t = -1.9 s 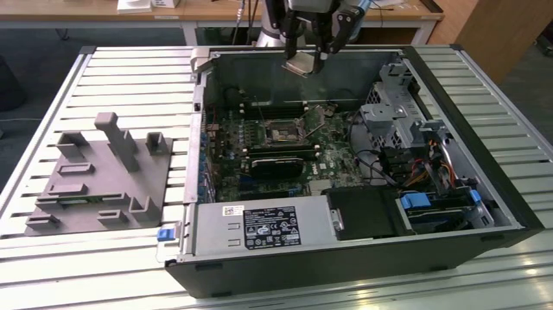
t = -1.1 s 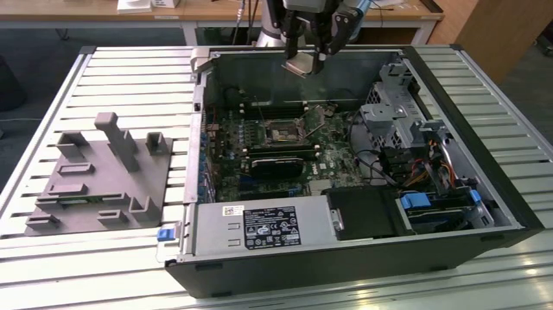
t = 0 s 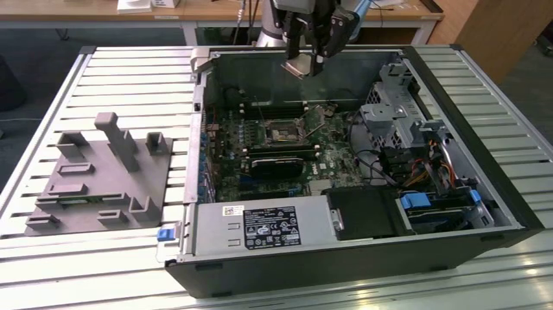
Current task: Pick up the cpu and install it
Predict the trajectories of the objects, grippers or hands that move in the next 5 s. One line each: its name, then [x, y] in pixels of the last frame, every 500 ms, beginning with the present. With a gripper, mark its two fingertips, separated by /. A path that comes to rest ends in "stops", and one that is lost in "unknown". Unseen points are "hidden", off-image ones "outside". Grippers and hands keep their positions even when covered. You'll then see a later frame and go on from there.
square silver CPU: [299, 65] [298, 68] [298, 70] [296, 72] [296, 74] [295, 77] [295, 79] [294, 81] [294, 83] [292, 87] [291, 90]
gripper: [313, 82]/[293, 68] [312, 84]/[294, 70] [310, 87]/[295, 72] [309, 89]/[295, 73] [308, 91]/[296, 75] [307, 94]/[296, 77] [306, 96]/[295, 79] [305, 98]/[295, 81] [305, 101]/[295, 84] [303, 105]/[294, 88] [302, 107]/[293, 90]

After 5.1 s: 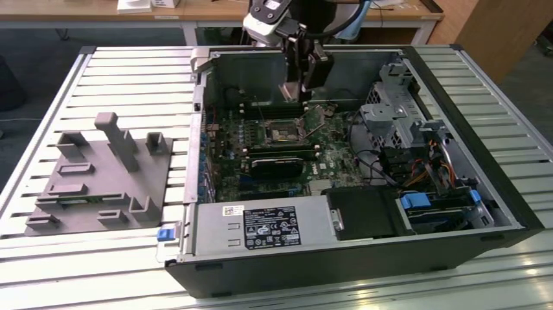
square silver CPU: [291, 90] [290, 93] [289, 96] [288, 97] [287, 99] [286, 102] [285, 104] [284, 107] [282, 111] stops
gripper: [302, 108]/[293, 91] [302, 109]/[292, 93] [300, 111]/[291, 95] [299, 113]/[290, 97] [298, 115]/[289, 98] [297, 117]/[288, 100] [295, 120]/[286, 104] [293, 124]/[285, 107] [292, 127]/[284, 111] stops

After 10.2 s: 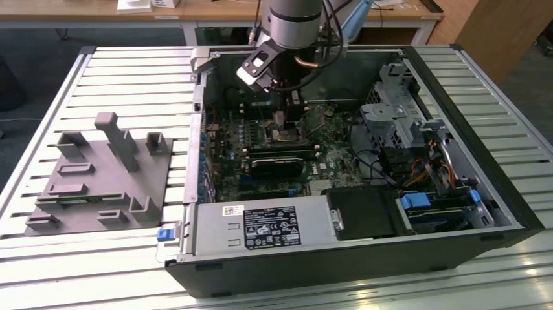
square silver CPU: [283, 118] [283, 120] [283, 122] [283, 124] [282, 126] [282, 127] stops
gripper: [288, 133]/[285, 118] [287, 135]/[284, 120] [287, 137]/[283, 122] [286, 139]/[283, 124] [285, 140]/[283, 125] [285, 141]/[282, 126] stops

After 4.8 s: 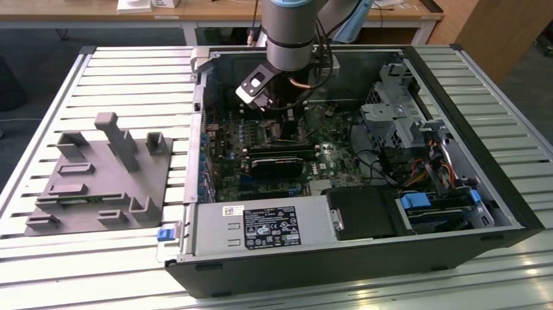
gripper: [285, 144]/[282, 130] [285, 145]/[282, 128] [285, 144]/[282, 127] [285, 141]/[283, 128] [285, 138]/[283, 131] [284, 134]/[284, 133] [284, 132]/[284, 132] [284, 131]/[284, 131] stops

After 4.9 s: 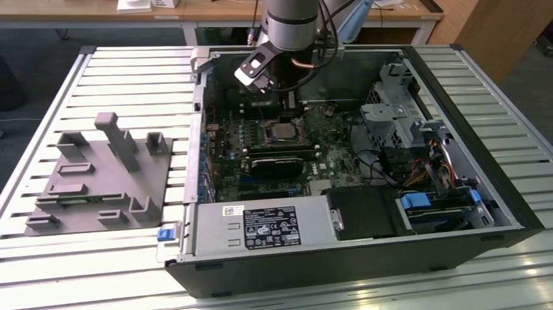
gripper: [285, 127]/[285, 127] [285, 126]/[285, 126] [285, 124]/[285, 124] [285, 121]/[285, 121] [285, 119]/[285, 119] [285, 120]/[285, 119] [286, 117]/[286, 117] [286, 113]/[286, 113] [291, 112]/[291, 112] [301, 112]/[301, 112] [306, 111]/[306, 111]

